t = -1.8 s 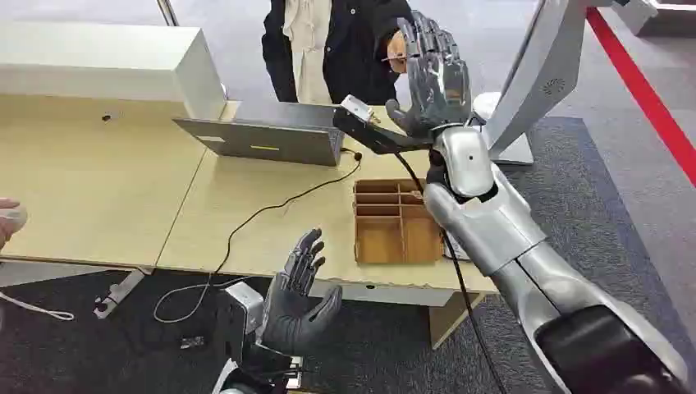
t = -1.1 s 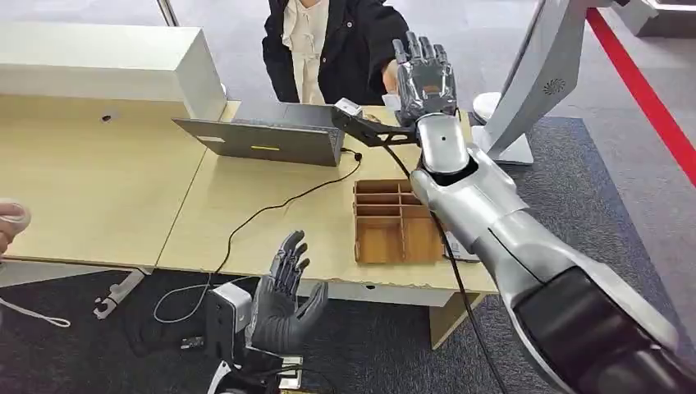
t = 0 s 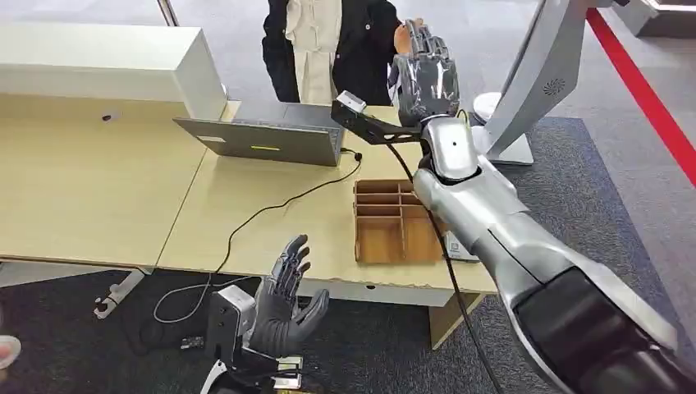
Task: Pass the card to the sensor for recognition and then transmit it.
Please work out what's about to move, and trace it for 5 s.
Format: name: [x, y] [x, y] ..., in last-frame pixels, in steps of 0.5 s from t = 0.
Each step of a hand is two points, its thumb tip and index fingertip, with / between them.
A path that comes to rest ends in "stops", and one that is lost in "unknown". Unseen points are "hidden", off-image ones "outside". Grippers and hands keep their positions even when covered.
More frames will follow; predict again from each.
white card: [403, 74] [486, 141] [524, 186] [483, 195] [482, 203] [496, 208] [487, 221] [480, 231] [485, 228] [476, 189] [456, 132]
left robot hand: [324, 291]/[304, 236] [303, 291]/[280, 242] [299, 296]/[274, 246] [300, 292]/[276, 242] [301, 291]/[278, 241] [303, 291]/[280, 241] [303, 293]/[281, 243] [303, 293]/[281, 243] [303, 291]/[280, 241] [309, 290]/[286, 238] [318, 290]/[298, 234]
right robot hand: [395, 64]/[409, 22] [477, 132]/[498, 104] [519, 178]/[547, 153] [475, 186]/[500, 160] [471, 196]/[495, 169] [485, 203]/[511, 181] [478, 214]/[502, 199] [473, 224]/[494, 212] [477, 219]/[497, 205] [466, 180]/[486, 160] [446, 121]/[463, 95]
human hand on the right: [405, 27]/[420, 21] [395, 110]/[400, 115] [391, 110]/[397, 116] [391, 111]/[397, 117] [391, 110]/[396, 117] [390, 110]/[396, 116] [390, 110]/[396, 116] [390, 111]/[396, 117] [390, 111]/[396, 118] [387, 102]/[401, 110] [381, 86]/[410, 98]
far-left human hand: [11, 350]/[3, 364] outside outside outside outside outside outside outside [37, 381]/[30, 392] [35, 335]/[28, 349] [32, 259]/[25, 275]

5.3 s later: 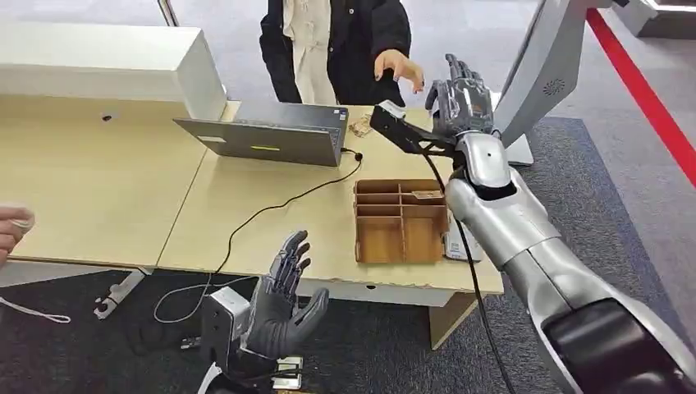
white card: [445, 97] [439, 101] [435, 105] [434, 106] [433, 102] [420, 74] [416, 38] [394, 100] [387, 118] [379, 127] [377, 128]
right robot hand: [434, 86]/[449, 56] [429, 90]/[444, 60] [425, 93]/[439, 65] [425, 94]/[437, 66] [433, 85]/[450, 58] [438, 93]/[440, 47] [442, 93]/[443, 45] [441, 132]/[436, 92] [440, 161]/[432, 125] [438, 173]/[430, 136] [433, 174]/[425, 137]
human hand on the right: [377, 77]/[415, 90] [389, 90]/[419, 101] [398, 100]/[422, 110] [399, 101]/[421, 112] [407, 102]/[423, 109] [413, 76]/[426, 72] [420, 38]/[426, 44] [393, 97]/[397, 104] [387, 114]/[394, 121] [383, 119]/[391, 125] [383, 87]/[390, 96]
far-left human hand: [30, 213]/[23, 231] [37, 209]/[28, 228] [42, 208]/[32, 229] [42, 218]/[32, 242] [42, 220]/[34, 245] [38, 218]/[29, 245] [4, 267]/[0, 283] [20, 309]/[9, 333] [31, 320]/[18, 345] [27, 318]/[14, 342] [13, 312]/[8, 325]

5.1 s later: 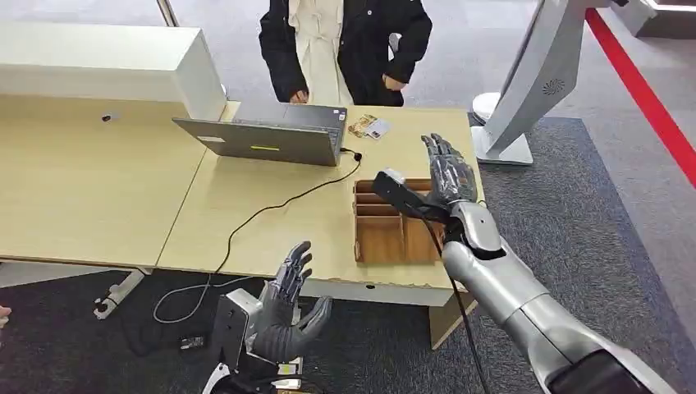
left robot hand: [328, 297]/[309, 242] [331, 298]/[313, 244] [329, 296]/[311, 242] [327, 296]/[308, 242] [326, 296]/[306, 242] [326, 296]/[307, 242] [325, 295]/[304, 242] [321, 293]/[299, 241] stops
right robot hand: [432, 174]/[424, 137] [421, 181]/[410, 143] [424, 187]/[414, 150] [432, 193]/[426, 156] [434, 194]/[430, 157] [428, 189]/[422, 151] [426, 192]/[421, 155] [427, 194]/[423, 157] [431, 196]/[427, 159] [435, 193]/[435, 158] [430, 178]/[442, 151]
human hand on the right: [384, 78]/[390, 88] [370, 84]/[376, 96] [376, 95]/[383, 106] outside outside outside [385, 49]/[386, 60] [386, 65]/[387, 77] [390, 69]/[396, 79] [392, 39]/[397, 49] [371, 50]/[371, 61]
human hand on the left: [306, 96]/[301, 102] [319, 48]/[323, 56] outside outside outside outside outside outside outside outside [329, 63]/[341, 78]
far-left human hand: [10, 310]/[7, 321] [35, 323]/[24, 346] [62, 342]/[48, 364] [64, 335]/[50, 356] [67, 331]/[53, 352] [73, 332]/[58, 352] [76, 336]/[61, 356] [78, 342]/[63, 364] [79, 347]/[64, 369] [73, 344]/[62, 366] [68, 336]/[56, 358]

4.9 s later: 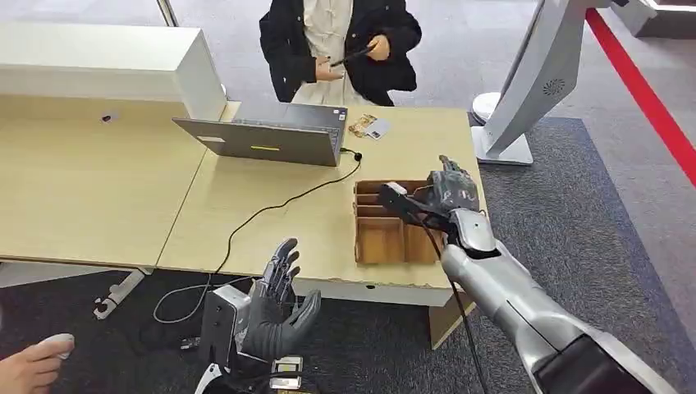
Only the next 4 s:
tan patterned card: [427, 190] [431, 162] [434, 134] [439, 111] [436, 101] [434, 94] [439, 97] [442, 101] [437, 102]
left robot hand: [316, 291]/[295, 239] [318, 290]/[296, 238] [319, 290]/[297, 237] [324, 292]/[303, 236] [333, 294]/[315, 237] [336, 295]/[318, 238] [338, 297]/[321, 240] [341, 300]/[325, 242] [343, 301]/[326, 243]
right robot hand: [430, 183]/[442, 157] [430, 157]/[444, 130] [431, 130]/[446, 102] [438, 102]/[454, 75] [438, 92]/[453, 64] [438, 83]/[452, 56] [442, 86]/[457, 61] [446, 90]/[458, 64] [446, 98]/[449, 66]
human hand on the right: [369, 45]/[369, 56] [380, 72]/[382, 82] [391, 99]/[396, 108] [396, 108]/[405, 116] [395, 96]/[412, 108] [399, 81]/[425, 95] [413, 87]/[436, 93] [427, 94]/[443, 96] [432, 95]/[445, 95]
human hand on the left: [329, 60]/[341, 75] [329, 76]/[337, 87] [329, 93]/[332, 100] [327, 99]/[329, 104] stops
far-left human hand: [72, 343]/[60, 365] [53, 308]/[42, 330] [34, 274]/[24, 295] [35, 238]/[25, 258] [30, 209]/[22, 228] [40, 209]/[31, 229] [47, 217]/[38, 236] [44, 210]/[36, 232] [36, 196]/[37, 231]

